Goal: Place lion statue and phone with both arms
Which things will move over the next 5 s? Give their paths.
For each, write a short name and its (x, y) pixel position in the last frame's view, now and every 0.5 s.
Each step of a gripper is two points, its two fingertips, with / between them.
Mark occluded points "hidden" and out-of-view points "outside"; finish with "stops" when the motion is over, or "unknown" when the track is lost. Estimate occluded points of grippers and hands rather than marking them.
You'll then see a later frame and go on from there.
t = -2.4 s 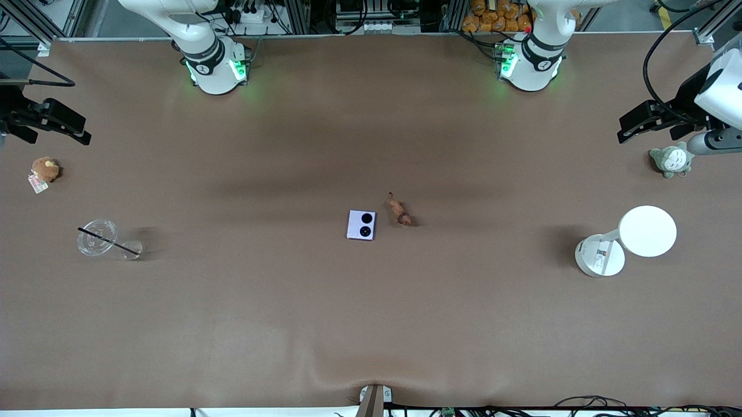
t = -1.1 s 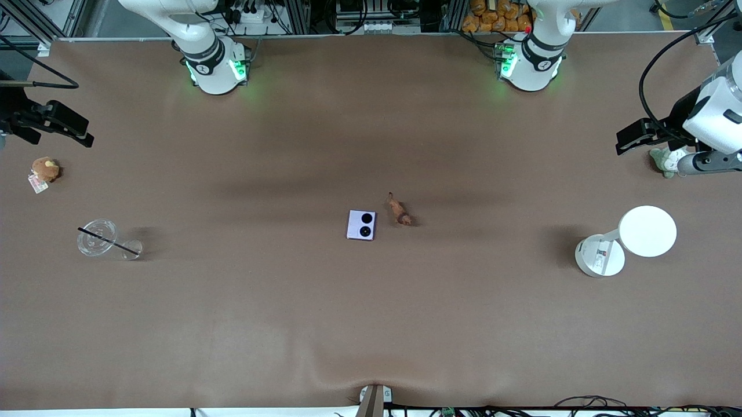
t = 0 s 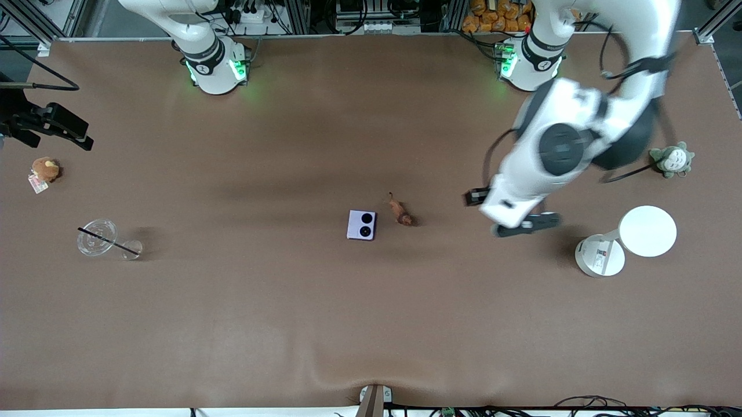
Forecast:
brown lion statue: (400, 212) hidden hidden hidden hidden hidden hidden hidden hidden (445, 221) (463, 221)
robot's left gripper: (473, 204)/(510, 195) (411, 207)/(441, 191) (388, 215)/(413, 197) (383, 222)/(403, 206) (390, 223)/(406, 210) (391, 222)/(404, 212) (394, 225)/(402, 218) (398, 230)/(407, 223) (409, 230)/(419, 223) (431, 231)/(442, 224) (460, 234)/(472, 228)
robot's right gripper: (40, 144)/(89, 146) (40, 144)/(89, 146) (40, 144)/(89, 146) (38, 147)/(87, 149) (42, 147)/(92, 149) (72, 147)/(120, 146) (102, 150)/(149, 146) (174, 172)/(216, 167) (248, 202)/(286, 201) (296, 223)/(330, 225) (330, 234)/(361, 237)

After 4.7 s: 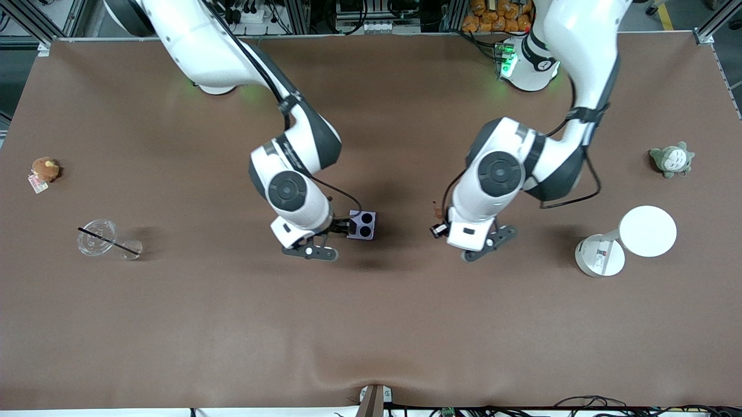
brown lion statue: (445, 221) (474, 221) (509, 224) (542, 227) (552, 231) (556, 237) hidden hidden (560, 256) stops
lavender flip phone: (362, 225) (362, 225) (362, 225) (362, 225) (362, 225) (351, 231) (287, 250) (202, 254) (167, 259) stops
robot's left gripper: (444, 233)/(455, 227) (469, 235)/(482, 229) (502, 238)/(515, 234) (535, 242)/(548, 239) (545, 246)/(557, 244) (542, 250)/(554, 249) (550, 256)/(563, 255) (553, 263)/(565, 262) stops
robot's right gripper: (314, 228)/(346, 232) (340, 231)/(371, 232) (346, 227)/(376, 229) (346, 228)/(375, 231) (348, 228)/(373, 231) (341, 230)/(367, 233) (273, 252)/(301, 257) (184, 257)/(213, 259) (149, 263)/(176, 265) stops

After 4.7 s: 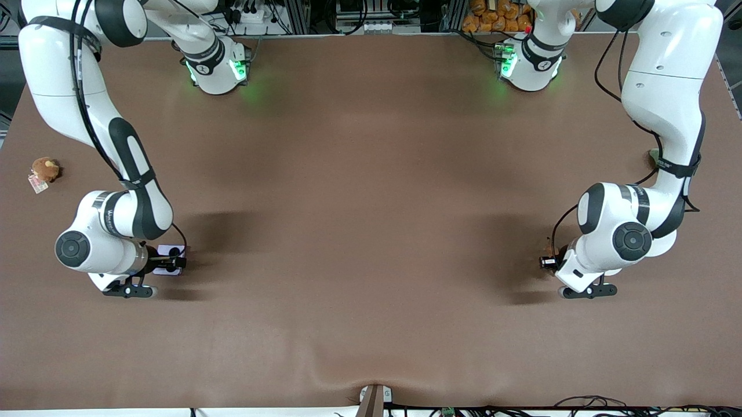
robot's left gripper: (547, 267)/(559, 266) (553, 266)/(565, 265) (545, 267)/(574, 264) (536, 267)/(568, 264) (551, 260)/(587, 258) (567, 226)/(611, 224) (586, 197)/(631, 194) (605, 152)/(652, 147) (599, 122)/(646, 118) (602, 108)/(649, 103) (604, 106)/(651, 101)
robot's right gripper: (155, 264)/(181, 265) (151, 264)/(180, 265) (139, 268)/(170, 269) (75, 268)/(115, 268) (15, 182)/(66, 182) (17, 137)/(62, 140) (19, 136)/(64, 142) (32, 131)/(77, 135) stops

